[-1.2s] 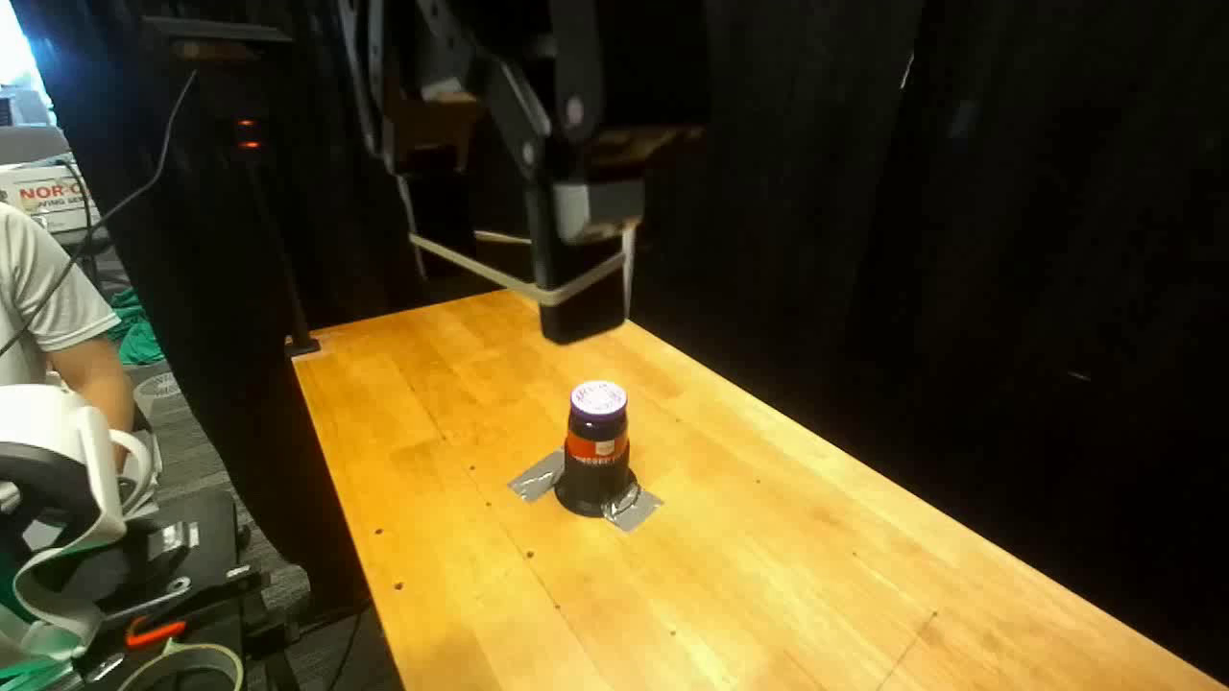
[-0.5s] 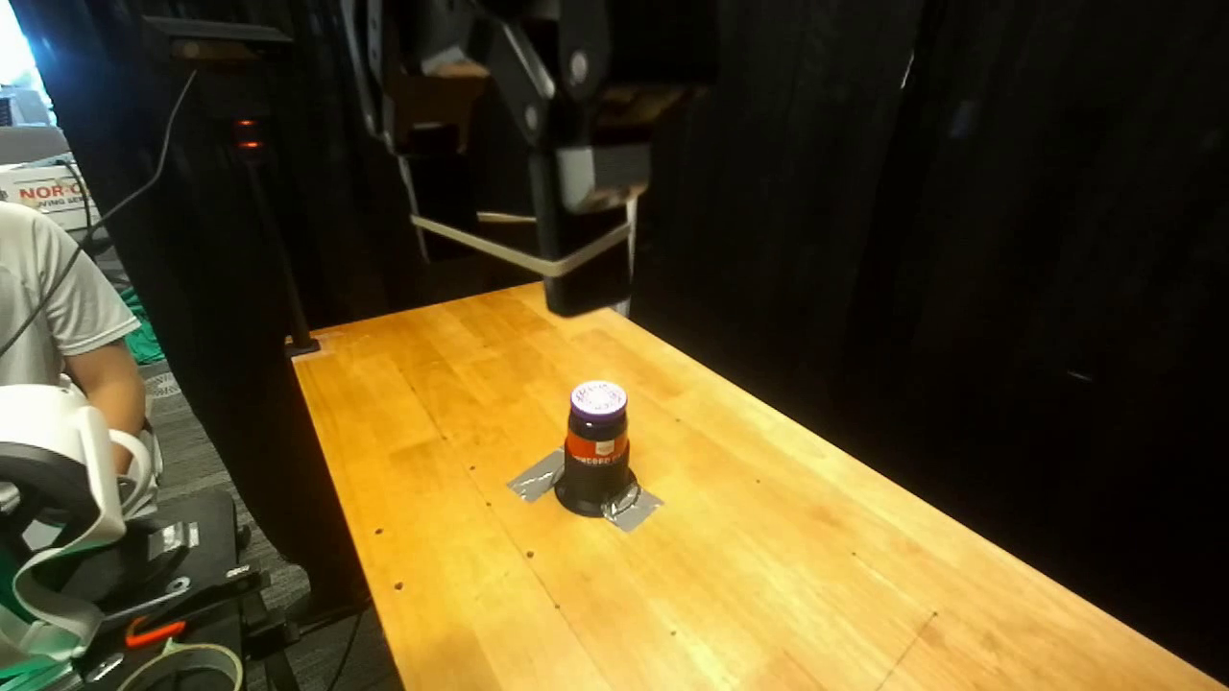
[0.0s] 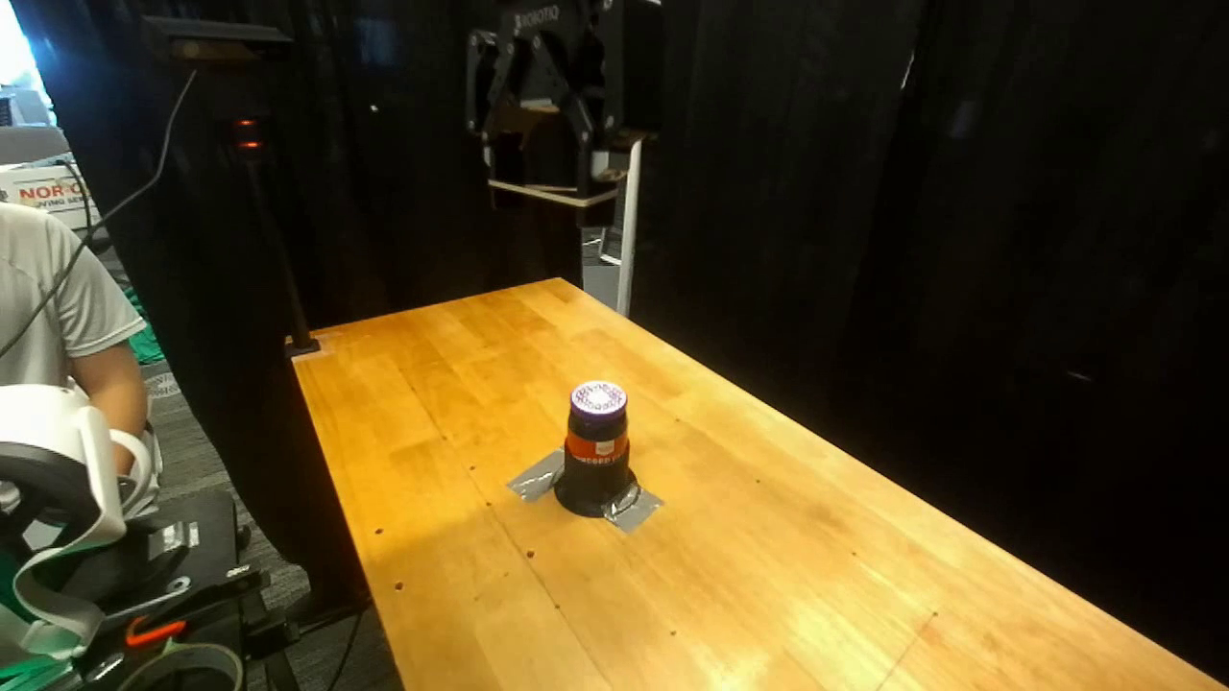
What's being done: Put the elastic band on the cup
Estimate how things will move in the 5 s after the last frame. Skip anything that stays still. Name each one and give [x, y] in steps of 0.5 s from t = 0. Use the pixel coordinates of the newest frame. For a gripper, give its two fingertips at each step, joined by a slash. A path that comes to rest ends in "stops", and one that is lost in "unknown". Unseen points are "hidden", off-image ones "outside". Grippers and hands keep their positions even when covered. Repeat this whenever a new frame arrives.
beige elastic band: [553, 192] [625, 264] [642, 321] [635, 351] [628, 373] [623, 391] [613, 409] [605, 410] [594, 410] [585, 422] [584, 430]
gripper: [597, 230]/[513, 213] [655, 295]/[595, 271] [664, 361]/[618, 323] [658, 379]/[615, 344] [646, 403]/[604, 371] [644, 417]/[602, 384] [633, 435]/[592, 400] [624, 436]/[584, 400] [610, 437]/[571, 400] [594, 456]/[557, 416] [587, 465]/[560, 430]

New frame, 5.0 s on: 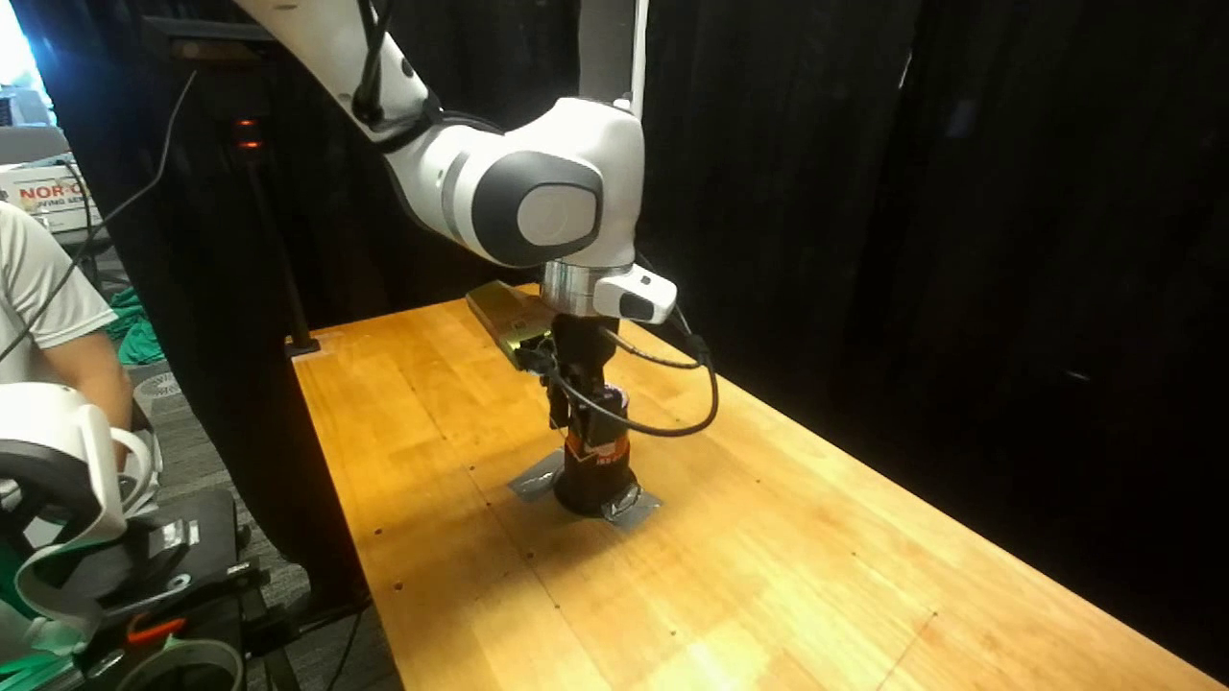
gripper: [587, 465]/[560, 430] [583, 462]/[576, 451] [592, 463]/[588, 456] [586, 430]/[583, 425] [568, 451]/[564, 446] [570, 435]/[566, 430] [571, 432]/[566, 427] [579, 422]/[574, 417] [581, 420]/[576, 415] [592, 411]/[587, 405] [596, 414]/[591, 408]

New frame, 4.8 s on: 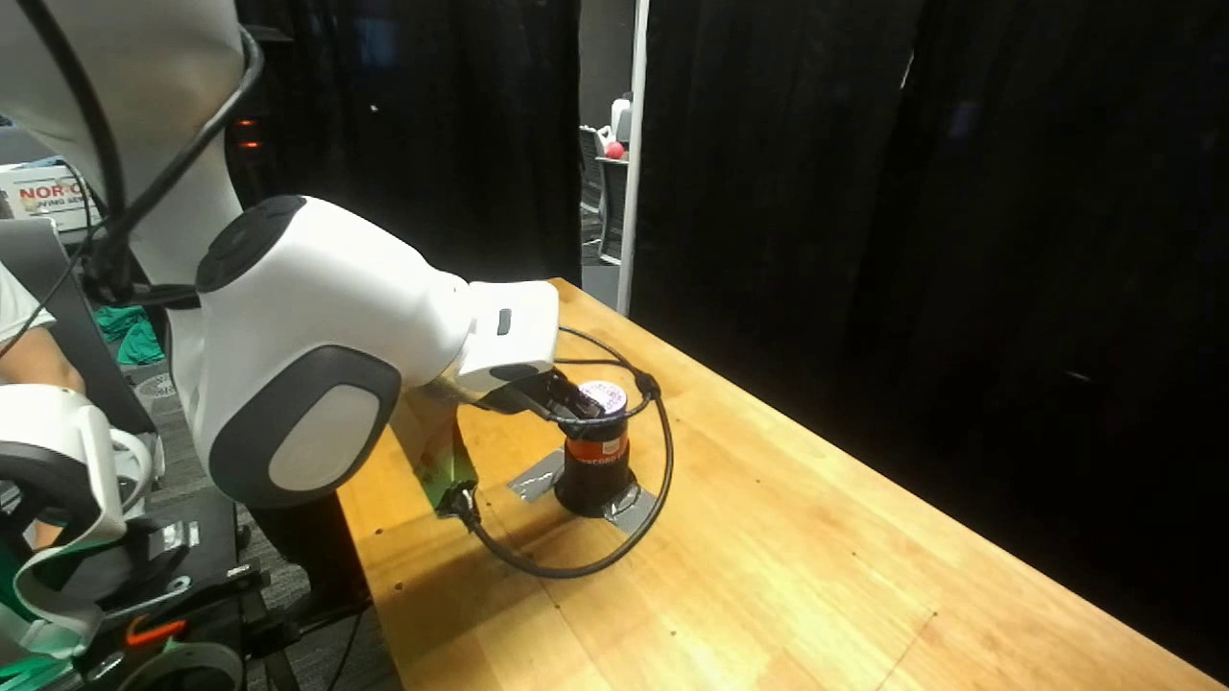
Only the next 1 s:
gripper: [594, 412]/[589, 406] [602, 424]/[597, 418] [612, 506]/[605, 498]

